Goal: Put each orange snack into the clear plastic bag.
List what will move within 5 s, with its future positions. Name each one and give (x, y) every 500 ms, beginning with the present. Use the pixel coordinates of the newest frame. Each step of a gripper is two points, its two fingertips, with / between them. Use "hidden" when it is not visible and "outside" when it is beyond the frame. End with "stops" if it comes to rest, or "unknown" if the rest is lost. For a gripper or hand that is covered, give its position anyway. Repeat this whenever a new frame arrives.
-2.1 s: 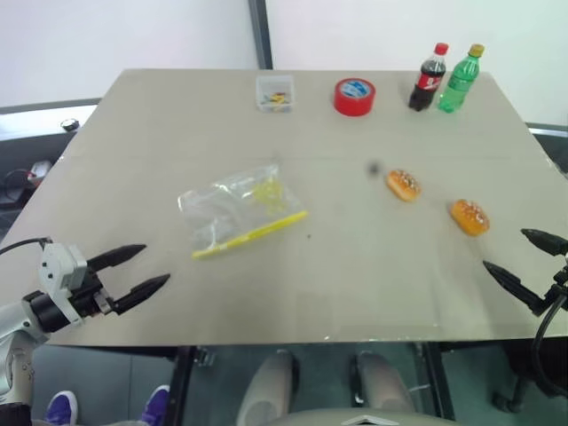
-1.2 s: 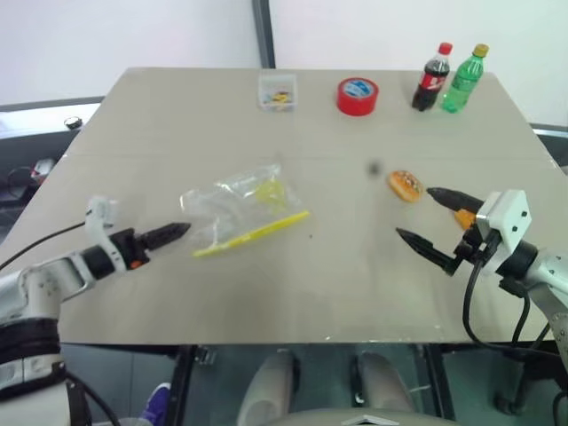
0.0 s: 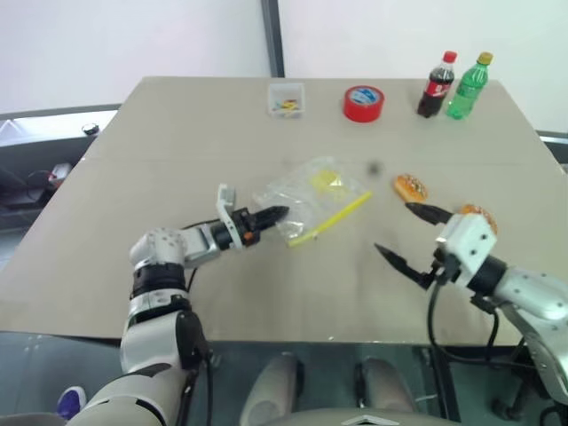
clear plastic bag with yellow zip: (313, 198) (316, 188) (297, 184) (308, 179) (325, 166) (310, 168) (310, 170) (318, 172) (319, 175) (317, 177) (315, 180)
orange bread roll: (410, 189) (400, 185) (400, 185) hidden (392, 182) hidden hidden hidden hidden hidden (392, 182)
orange bread roll: (477, 221) (467, 217) (467, 217) (467, 217) (465, 211) stops
left gripper: (288, 208)/(288, 211) (301, 191)/(301, 194) (287, 181)/(286, 184) (281, 191)/(280, 193) (287, 187)/(298, 208) (294, 186)/(304, 203) (293, 184)/(299, 196) (286, 183)/(289, 189) stops
right gripper: (406, 204)/(375, 244) (368, 188)/(351, 221) (351, 179)/(346, 197) (356, 156)/(355, 164) (364, 150)/(360, 157) (346, 149)/(343, 156) (346, 154)/(341, 162) (362, 169)/(352, 179) (350, 173)/(346, 177) (337, 170)/(334, 174) (323, 167)/(321, 171)

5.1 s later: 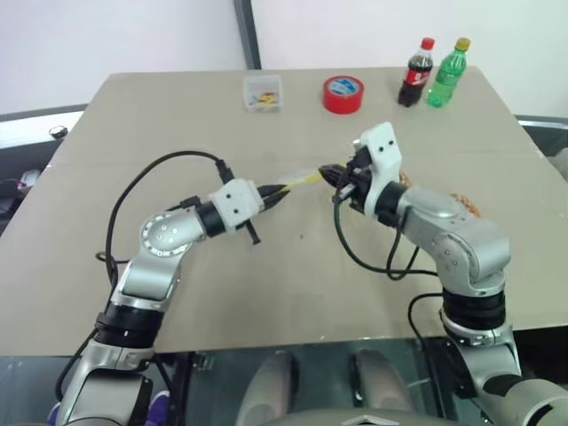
clear plastic bag with yellow zip: (315, 180) (317, 181) (316, 182) (312, 181) (304, 180) (295, 175) (283, 165) (278, 164) (276, 164) (281, 178) (287, 185)
orange bread roll: (392, 182) (392, 182) (392, 182) (392, 182) (392, 182) (392, 182) hidden hidden (367, 174) (313, 181) (310, 189)
left gripper: (288, 185)/(290, 190) (288, 185)/(291, 190) (289, 187)/(292, 192) (289, 190)/(292, 195) (288, 196)/(290, 200) (281, 195)/(283, 199) (264, 185)/(267, 189) (261, 186)/(264, 190) (259, 187)/(263, 192) (278, 195)/(282, 199) (285, 201)/(288, 206)
right gripper: (320, 167)/(319, 170) (321, 173)/(319, 177) (323, 177)/(321, 180) (328, 173)/(323, 184) (332, 166)/(323, 191) (342, 160)/(326, 193) (361, 153)/(335, 188) (377, 161)/(355, 183) (373, 166)/(360, 180) (319, 174)/(309, 189) (338, 184)/(325, 202)

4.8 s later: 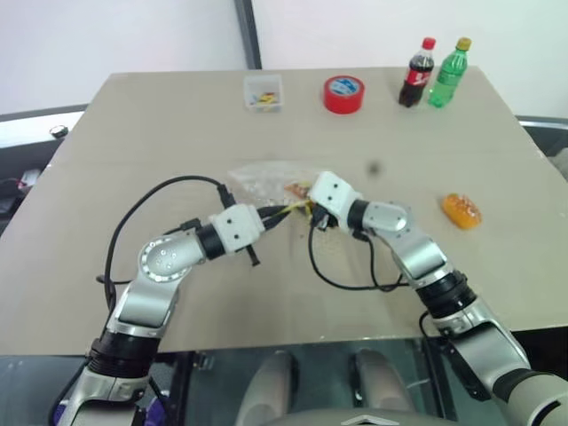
clear plastic bag with yellow zip: (281, 186) (295, 183) (296, 184) (295, 184) (292, 186) (280, 197) (279, 191) (283, 187) (281, 183) (302, 165) (316, 154)
orange bread roll: (303, 191) (320, 187) (320, 187) (320, 187) (313, 189) (288, 195) (292, 195) (292, 192) (286, 189) (291, 176) (296, 166)
orange bread roll: (462, 211) (462, 211) (462, 211) (441, 206) (326, 194) (302, 195) (311, 194) (310, 190) (303, 185) (311, 177) (318, 171)
left gripper: (288, 206)/(291, 210) (280, 194)/(284, 199) (279, 195)/(282, 200) (278, 195)/(282, 200) (281, 200)/(285, 205) (282, 217)/(285, 223) (274, 204)/(278, 209) (272, 193)/(277, 198) (268, 187)/(273, 192) (273, 146)/(279, 151) (282, 121)/(289, 126)
right gripper: (307, 185)/(297, 199) (384, 184)/(367, 207) (470, 193)/(448, 204) (440, 193)/(429, 203) (318, 184)/(313, 196) (301, 182)/(289, 197) (328, 173)/(311, 198) (350, 187)/(339, 209) (337, 171)/(336, 177) (387, 136)/(385, 142) (424, 118)/(421, 125)

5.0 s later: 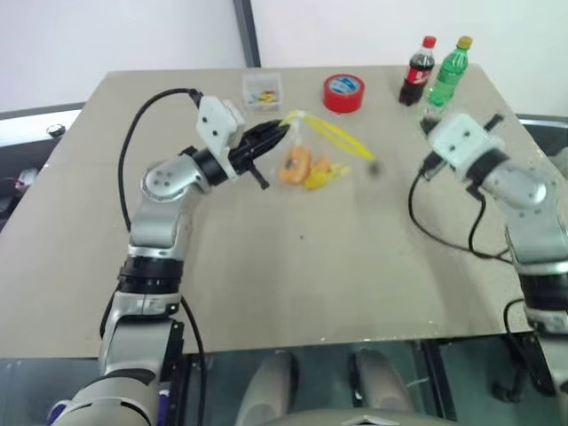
clear plastic bag with yellow zip: (316, 154) (319, 169) (319, 178) (321, 183) (328, 186) (334, 189) (338, 191) stops
orange bread roll: (296, 166) (296, 178) (296, 184) (299, 190) (304, 191) (309, 192) (312, 194) stops
orange bread roll: (318, 171) (322, 178) (323, 181) (326, 182) (333, 185) (341, 187) (345, 189) stops
left gripper: (282, 121)/(289, 126) (278, 151)/(285, 156) (277, 170)/(282, 176) (280, 180)/(284, 185) (288, 189)/(291, 195) (297, 199)/(298, 204) (303, 203)/(305, 209) (305, 202)/(306, 208) stops
right gripper: (424, 118)/(421, 125) (383, 162)/(370, 182) (371, 157)/(361, 178) (362, 165)/(360, 176) (372, 181)/(366, 196) (382, 197)/(372, 216) (350, 192)/(342, 213) (318, 193)/(316, 208) (315, 195)/(314, 206) stops

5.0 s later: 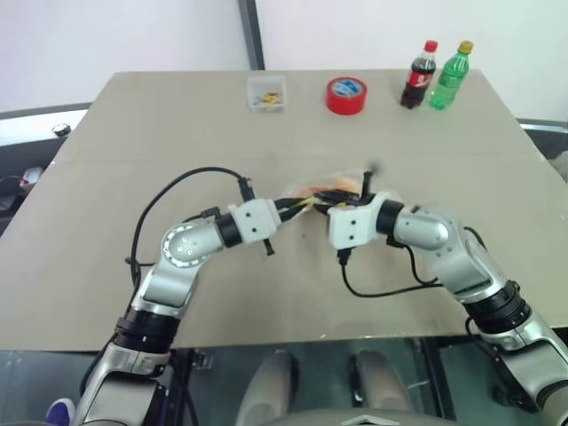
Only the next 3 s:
clear plastic bag with yellow zip: (338, 192) (339, 192) (340, 191) (340, 191) (342, 190) (353, 159) (351, 185)
orange bread roll: (313, 194) (313, 194) (314, 194) (314, 193) (317, 193) (337, 182) (331, 182)
orange bread roll: (346, 190) (346, 190) (349, 190) (349, 189) (351, 185) (376, 169) (367, 183)
left gripper: (305, 198)/(307, 204) (306, 199)/(307, 205) (307, 199)/(308, 205) (307, 199)/(308, 205) (306, 193)/(308, 198) (304, 137)/(307, 143) (309, 197)/(311, 205)
right gripper: (313, 193)/(313, 205) (315, 196)/(315, 204) (342, 195)/(342, 202) (373, 188)/(373, 196) (395, 178)/(394, 185) (405, 121)/(402, 127) (405, 194)/(401, 201)

